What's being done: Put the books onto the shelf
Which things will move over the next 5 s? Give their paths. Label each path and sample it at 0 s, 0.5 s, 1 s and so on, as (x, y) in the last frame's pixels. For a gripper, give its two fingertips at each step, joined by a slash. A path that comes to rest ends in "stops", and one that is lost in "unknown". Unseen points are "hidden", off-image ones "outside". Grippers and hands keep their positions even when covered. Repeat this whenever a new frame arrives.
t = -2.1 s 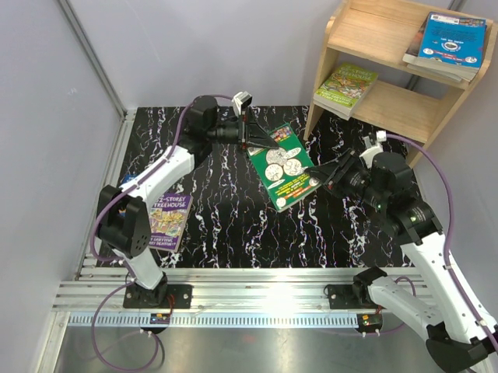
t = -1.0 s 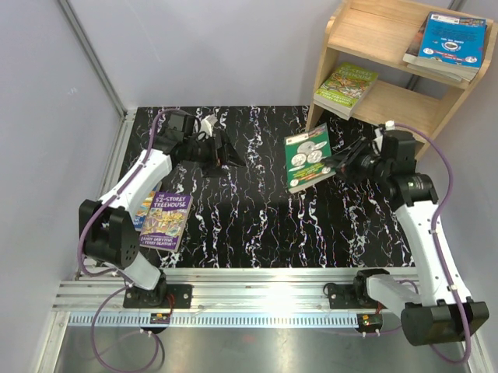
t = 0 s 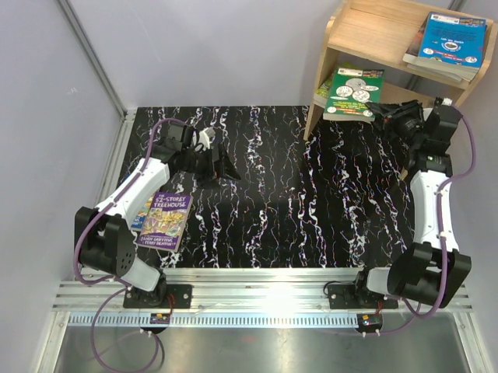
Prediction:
green book with coins on cover: (354, 95) (361, 96) (349, 85) (348, 79) stops
purple 52-Storey Treehouse book: (165, 221) (165, 221) (165, 221) (165, 221) (165, 221) (165, 221) (165, 221) (166, 223) (191, 222) (251, 212) (279, 207)
robot's left gripper: (222, 186)/(240, 178) (221, 190)/(239, 182) (220, 191)/(239, 184) (219, 196)/(237, 189) (218, 197)/(237, 190) (198, 196)/(221, 189) (163, 211)/(189, 211) (178, 215)/(180, 215) (215, 204)/(215, 204) (245, 192)/(265, 183) (240, 207)/(260, 200)
robot's right gripper: (368, 105)/(367, 110) (375, 107)/(373, 113) (356, 95)/(355, 101) (353, 85)/(352, 98) (352, 84)/(355, 108) (335, 115)/(346, 138) (295, 163)/(312, 181) (299, 168)/(317, 185) (304, 180)/(323, 196) (296, 199)/(315, 214) (290, 208)/(307, 224)

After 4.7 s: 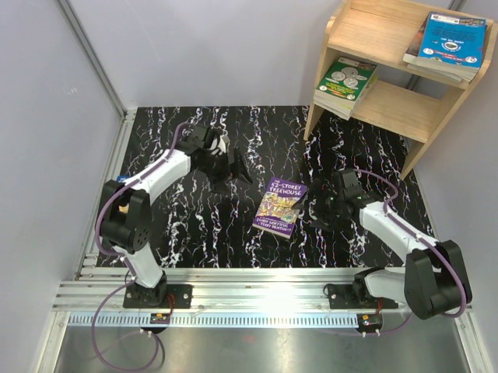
purple 52-Storey Treehouse book: (279, 207) (279, 207) (277, 205) (285, 204) (285, 208) (285, 213) (285, 215) (284, 212) (285, 209) (286, 204) (291, 185)
robot's left gripper: (233, 193)/(253, 184) (247, 215)/(267, 208) (255, 217)/(273, 210) (250, 218)/(267, 209) (258, 213)/(269, 200) (259, 214)/(274, 204) (263, 218)/(277, 208) (264, 219)/(278, 208) (262, 212)/(272, 199) (277, 205)/(278, 204) (284, 183)/(285, 181)
robot's right gripper: (293, 208)/(311, 224) (285, 201)/(301, 217) (294, 210)/(294, 210) (296, 201)/(296, 201) (294, 196)/(294, 196) (297, 209)/(316, 225) (289, 208)/(303, 220) (294, 207)/(297, 209) (296, 201)/(299, 203) (294, 200)/(298, 204) (294, 183)/(310, 199)

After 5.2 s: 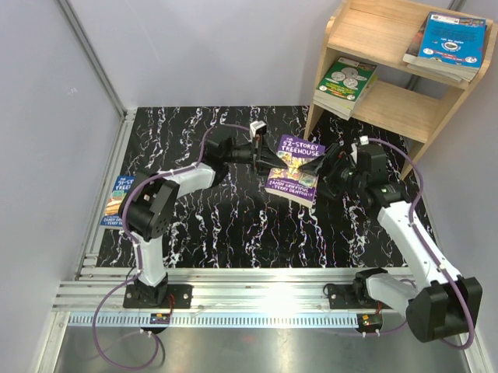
purple 52-Storey Treehouse book: (296, 170) (293, 162) (315, 139) (337, 116) (351, 99) (351, 90) (352, 81) stops
robot's left gripper: (287, 168)/(287, 166) (284, 163)/(284, 160) (278, 167)/(284, 162) (252, 187)/(260, 182) (250, 191)/(257, 187) (249, 194)/(255, 191) (249, 193)/(255, 190) (247, 194)/(252, 191) (247, 195)/(252, 192) (225, 191)/(232, 188) (147, 195)/(171, 186)
robot's right gripper: (301, 169)/(314, 186) (309, 168)/(310, 171) (315, 163)/(317, 166) (355, 122)/(356, 126) (367, 107)/(367, 111) (375, 98)/(373, 101) (365, 87)/(364, 92) (360, 72)/(360, 93) (372, 91)/(374, 115) (365, 122)/(370, 145) (340, 164)/(347, 186)

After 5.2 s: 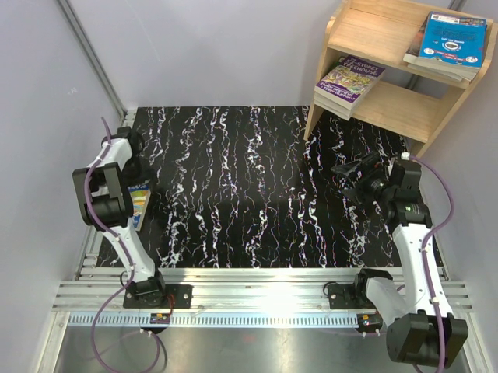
blue 91-Storey Treehouse book: (126, 203) (123, 205) (131, 205) (198, 195) (267, 195) (268, 195) (266, 194) (265, 193) (262, 185) (256, 175) (252, 169)
robot's left gripper: (127, 201)/(150, 192) (124, 206)/(145, 198) (138, 198)/(138, 198) (222, 185)/(223, 185) (229, 186)/(250, 176) (229, 206)/(249, 197) (251, 209)/(268, 197) (252, 210)/(269, 197) (247, 199)/(263, 185) (240, 186)/(253, 171) (238, 175)/(245, 160)
robot's right gripper: (334, 169)/(343, 190) (325, 171)/(336, 192) (325, 172)/(336, 192) (326, 172)/(338, 192) (297, 185)/(307, 204) (286, 181)/(297, 198) (270, 184)/(282, 196) (276, 189)/(278, 190) (271, 176)/(273, 178) (271, 171)/(272, 174) (270, 164)/(271, 167)

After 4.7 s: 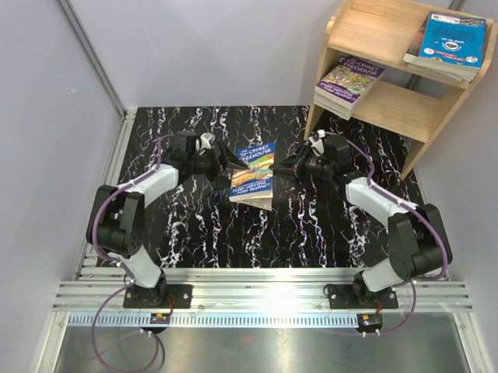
blue 91-Storey Treehouse book: (253, 173) (253, 166) (256, 155) (261, 139) (263, 134) (264, 134) (265, 131) (287, 112) (365, 59) (471, 14) (476, 32)
robot's left gripper: (236, 183)/(247, 167) (245, 161)/(246, 160) (252, 136)/(253, 134) (254, 126)/(254, 123) (256, 126)/(257, 124) (256, 128)/(257, 126) (258, 125)/(259, 123) (250, 138)/(259, 122) (224, 162)/(233, 144) (222, 165)/(232, 149) (224, 168)/(233, 152)
robot's right gripper: (271, 168)/(272, 171) (271, 165)/(272, 167) (271, 152)/(277, 170) (274, 141)/(276, 158) (280, 146)/(280, 153) (279, 149)/(279, 154) (280, 146)/(280, 150) (289, 129)/(292, 132) (399, 55)/(401, 60) outside outside

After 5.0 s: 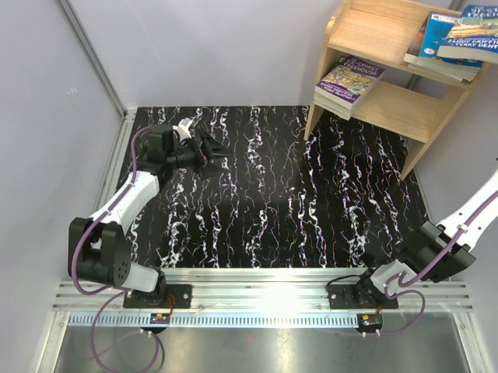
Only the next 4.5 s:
blue 91-Storey Treehouse book: (476, 33) (469, 29) (460, 31) (459, 32) stops
robot's left gripper: (224, 168)/(233, 152) (225, 168)/(234, 153) (224, 169)/(232, 153) (223, 169)/(232, 153) (223, 170)/(232, 154) (215, 167)/(228, 152) (192, 155)/(213, 144) (159, 191)/(184, 184) (150, 197)/(175, 194) (149, 183)/(175, 181)
robot's right gripper: outside outside/(493, 44) (482, 43)/(478, 51) (494, 24)/(478, 58) outside (429, 39)/(437, 60) (300, 177)/(323, 185) (330, 202)/(355, 203) (326, 197)/(353, 198) (318, 199)/(345, 200)

